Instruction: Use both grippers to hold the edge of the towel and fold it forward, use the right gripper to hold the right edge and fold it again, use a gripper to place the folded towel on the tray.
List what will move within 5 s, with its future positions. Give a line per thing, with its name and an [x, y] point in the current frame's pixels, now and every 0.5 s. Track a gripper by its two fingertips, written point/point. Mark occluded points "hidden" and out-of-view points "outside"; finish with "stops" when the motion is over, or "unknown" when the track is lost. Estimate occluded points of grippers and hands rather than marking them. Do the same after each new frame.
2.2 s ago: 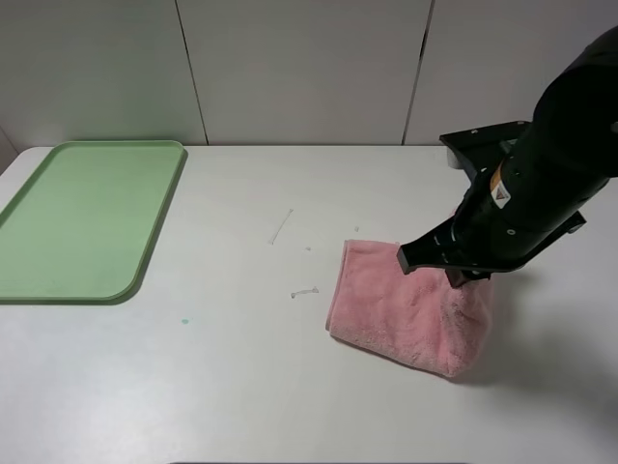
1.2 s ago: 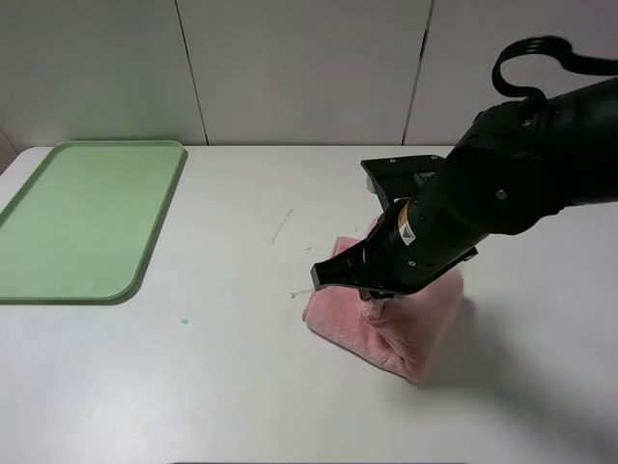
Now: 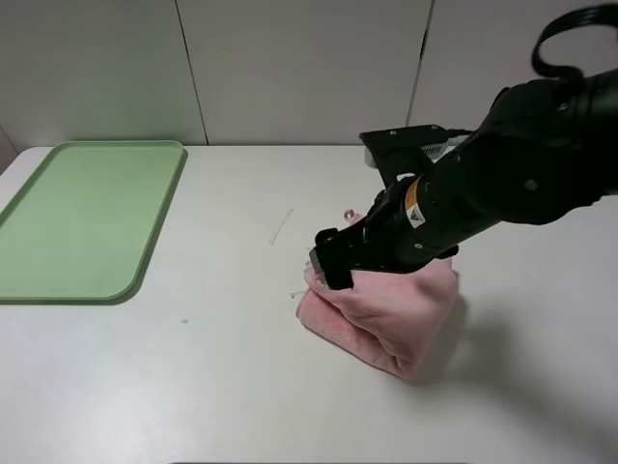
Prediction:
right gripper: [340, 288]/[319, 274] [472, 292]/[448, 279] [606, 278]/[594, 263] outside outside outside outside outside outside outside outside

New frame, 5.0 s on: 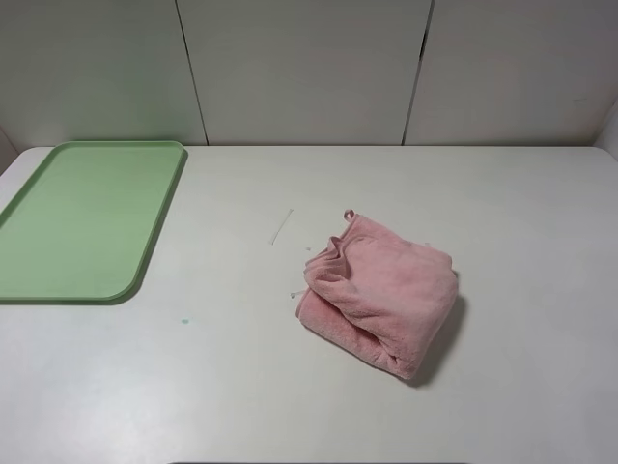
pink towel: [380, 295] [380, 295] [380, 295] [380, 295] [380, 295] [380, 295] [379, 294] [377, 294] [375, 293] [366, 286] [306, 236]
left gripper: outside outside [285, 224]/[207, 211] [336, 237]/[260, 219] [354, 268]/[283, 251] [369, 300]/[302, 283] [364, 301]/[316, 288] [358, 300]/[329, 291] [353, 298]/[339, 292] [347, 288]/[334, 283] [295, 235]/[284, 230]

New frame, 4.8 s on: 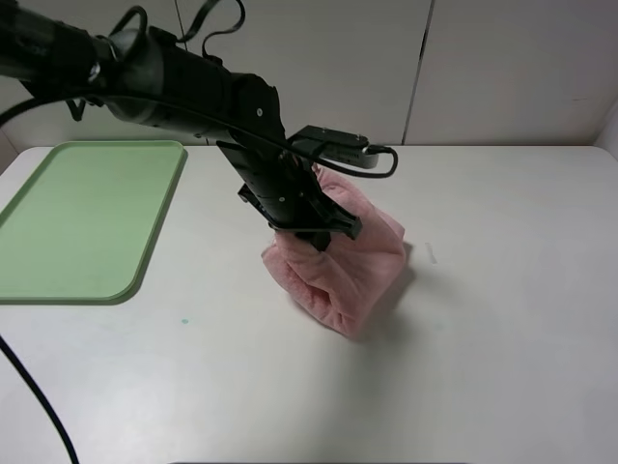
pink towel: [335, 251] [263, 214] [194, 195] [128, 191] [79, 193] [77, 196] [71, 207] [67, 211] stops
left gripper: [323, 250]/[311, 246] [255, 212]/[243, 207] [187, 191]/[176, 187] [120, 184]/[109, 180] [70, 185]/[58, 180] [74, 191]/[37, 185] [84, 194]/[11, 184] [74, 179]/[2, 168] [61, 173]/[0, 163] [49, 181]/[0, 171] outside

